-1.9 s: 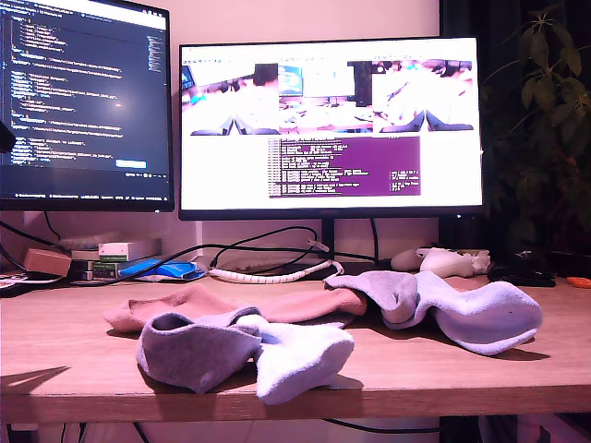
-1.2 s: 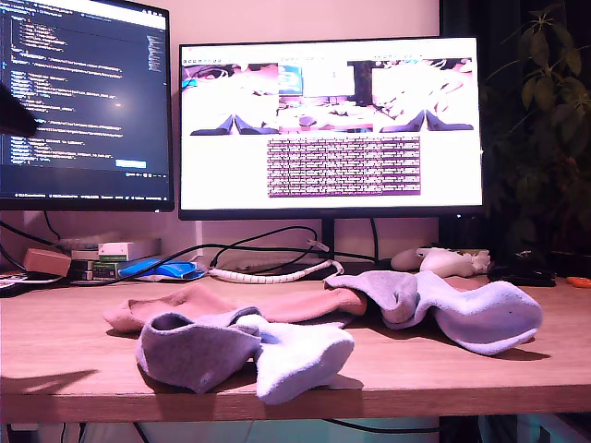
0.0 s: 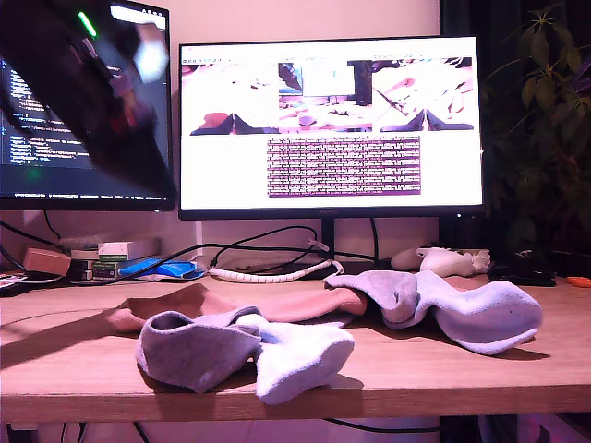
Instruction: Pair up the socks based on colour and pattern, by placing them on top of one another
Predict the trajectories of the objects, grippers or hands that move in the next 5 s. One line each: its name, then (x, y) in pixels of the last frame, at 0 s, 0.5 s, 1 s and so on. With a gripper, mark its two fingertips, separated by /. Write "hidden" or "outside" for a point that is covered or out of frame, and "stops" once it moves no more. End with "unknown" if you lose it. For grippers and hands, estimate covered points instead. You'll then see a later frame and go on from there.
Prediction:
pink sock: (231, 307) (231, 307) (231, 307) (225, 309) (172, 310) (123, 312) (96, 316) (70, 320) (65, 321) stops
purple sock with frilled cuff: (198, 348) (198, 348) (198, 348) (198, 348) (183, 350) (169, 353) (160, 354) (152, 356) stops
purple sock: (379, 294) (379, 294) (379, 294) (376, 295) (358, 297) (347, 299) stops
pale blue sock: (292, 354) (292, 354) (292, 354) (292, 354) (287, 348) (280, 340) (273, 335) (266, 330) stops
left gripper: (170, 209)/(174, 205) (182, 284)/(190, 280) (184, 312)/(193, 306) (175, 309)/(181, 305) (119, 301)/(126, 299) (67, 298)/(73, 295) (36, 297)/(40, 293) (6, 296)/(7, 290) (69, 272)/(74, 268) (143, 255)/(156, 251) (143, 298)/(158, 293)

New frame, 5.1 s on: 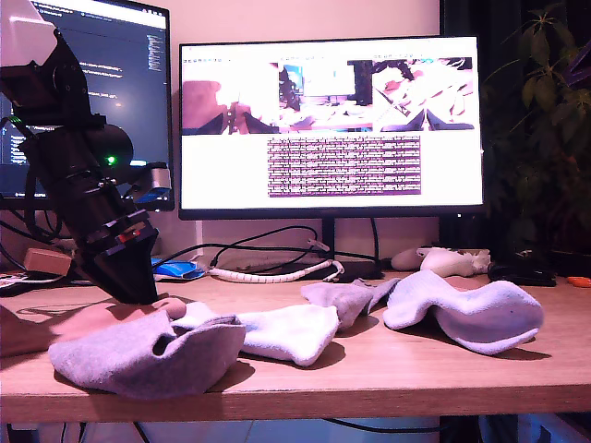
pink sock: (65, 323) (85, 316) (87, 315) (88, 316) (88, 317) (88, 317) (81, 317) stops
pale blue sock: (265, 330) (267, 331) (265, 331) (265, 330) (265, 330) (260, 329) (295, 258) (344, 290) stops
left gripper: (141, 308)/(155, 304) (181, 284)/(187, 281) (173, 276)/(182, 273) (170, 275)/(185, 269) (169, 278)/(186, 271) (172, 279)/(188, 270) (170, 281)/(186, 274) (174, 281)/(185, 275) (167, 257)/(175, 253) (126, 255)/(133, 252) (101, 229)/(107, 224)
right gripper: (565, 75)/(569, 78) (563, 72)/(567, 76) (493, 124)/(497, 130) (365, 218)/(388, 233) (320, 303)/(350, 321) (302, 319)/(326, 323) (356, 209)/(362, 210) (404, 197)/(427, 200) (356, 164)/(390, 176) (292, 173)/(331, 188) (213, 258)/(262, 278)

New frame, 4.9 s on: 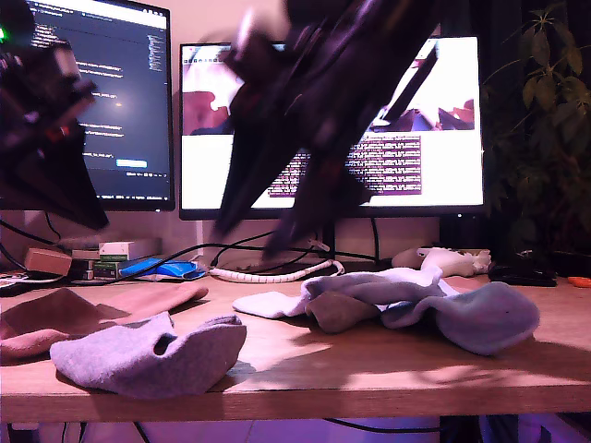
pink sock: (81, 317) (81, 317) (81, 317) (81, 317) (81, 317) (131, 330) (158, 334) stops
purple sock with frilled cuff: (151, 356) (141, 355) (145, 344) (290, 251) (402, 226) (467, 304) (480, 319) stops
left gripper: (100, 230)/(106, 225) (106, 226)/(113, 221) (101, 229)/(108, 224) (106, 236)/(114, 232) (113, 303)/(123, 300) (157, 325)/(166, 321) (182, 330)/(191, 324) (182, 284)/(198, 277) (179, 275)/(197, 267) (179, 276)/(196, 268) (185, 271)/(202, 263)
right gripper: (216, 236)/(265, 258) (199, 343)/(251, 358) (235, 320)/(245, 322) (356, 177)/(362, 179) (468, 103)/(475, 105) (459, 110)/(489, 110) (467, 160)/(502, 160) (452, 255)/(484, 260) (454, 282)/(490, 288) (459, 297)/(492, 301) (467, 280)/(478, 281)

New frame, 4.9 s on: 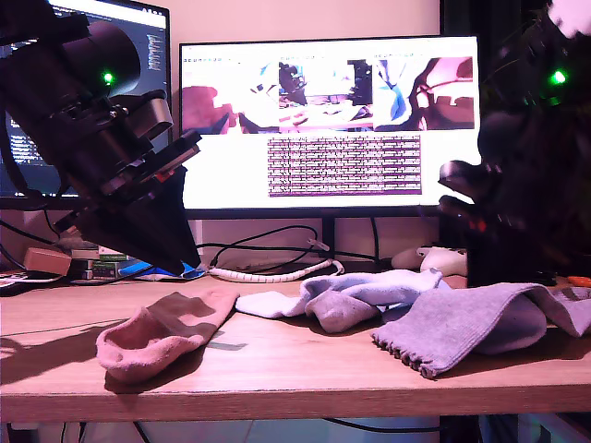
pink sock: (466, 289) (459, 244) (432, 203) (368, 156) (323, 109) (288, 81) (289, 85) (275, 90) (261, 94) (243, 138) (216, 206)
purple sock with frilled cuff: (478, 319) (507, 316) (525, 314) stops
pale blue sock: (469, 316) (455, 301) (446, 294) stops
left gripper: (181, 274)/(199, 267) (200, 258)/(216, 248) (226, 227)/(242, 213) (250, 191)/(268, 174) (268, 168)/(289, 156) (274, 165)/(295, 159) (291, 155)/(307, 146) (265, 162)/(273, 157) (239, 170)/(245, 166) (227, 182)/(233, 178) (217, 232)/(223, 229)
right gripper: (471, 297)/(482, 299) (452, 211)/(461, 211) (419, 143)/(425, 141) (361, 87)/(367, 86) (312, 30)/(318, 31) (268, 3)/(274, 3) (260, 0)/(267, 0) (273, 0)/(279, 0) (270, 4)/(276, 4) (237, 78)/(244, 79) (216, 167)/(222, 168)

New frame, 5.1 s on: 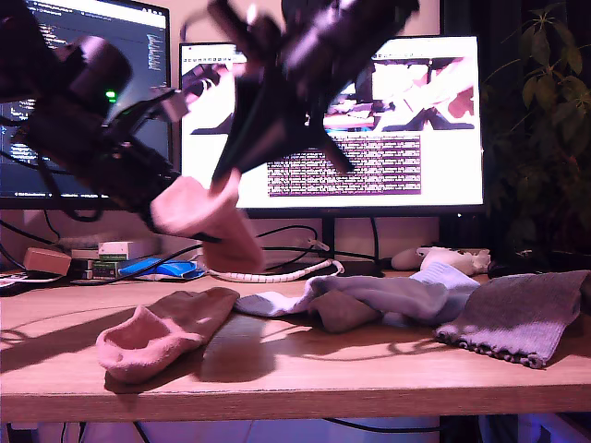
pink sock: (211, 220) (185, 283) (176, 310) (180, 322) (178, 326) (174, 314) stops
left gripper: (215, 242)/(221, 239) (191, 269)/(197, 266) (196, 284)/(201, 281) (195, 290)/(202, 285) (181, 247)/(190, 241) (168, 216)/(176, 211) (179, 216)/(186, 211) (232, 210)/(238, 207) (256, 202)/(261, 197) (272, 191)/(276, 186) (285, 180)/(290, 174)
right gripper: (211, 185)/(218, 186) (176, 239)/(183, 241) (165, 277)/(171, 279) (162, 319)/(168, 321) (156, 322)/(163, 325) (149, 264)/(191, 280) (232, 174)/(272, 207) (343, 207)/(374, 230) (455, 180)/(499, 192) (517, 265)/(569, 278) (543, 281)/(582, 286)

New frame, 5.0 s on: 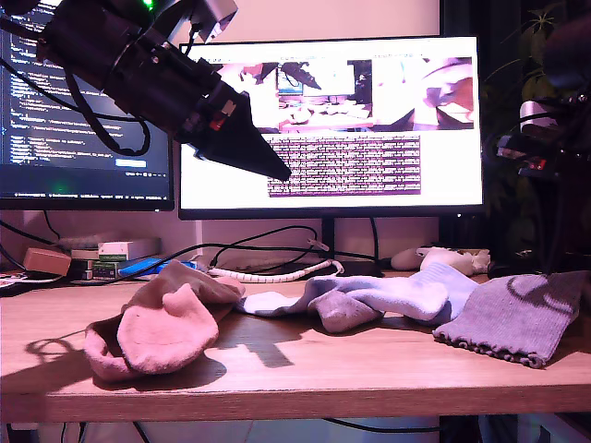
purple sock with frilled cuff: (525, 314) (508, 311) (481, 306) (454, 301) (407, 302) (402, 269) (448, 251) (490, 279) (494, 309) (490, 309) (495, 322)
purple sock: (346, 309) (338, 309) (323, 307) (308, 306) (279, 302) (269, 301) stops
pale blue sock: (351, 296) (343, 295) (329, 293) (316, 292) (287, 288) stops
pale blue sock: (445, 295) (436, 295) (420, 294) (404, 293) (378, 296) (379, 301) (386, 304) (386, 304) (387, 304) (389, 304) (392, 304)
right gripper: (543, 281)/(582, 286) (533, 278)/(551, 280) (497, 271)/(510, 272) (461, 263)/(468, 264) (394, 268)/(404, 269) (400, 221)/(408, 222) (452, 199)/(459, 199) (482, 239)/(490, 239) (479, 271)/(487, 271) (483, 270)/(491, 270) (494, 296)/(519, 295)

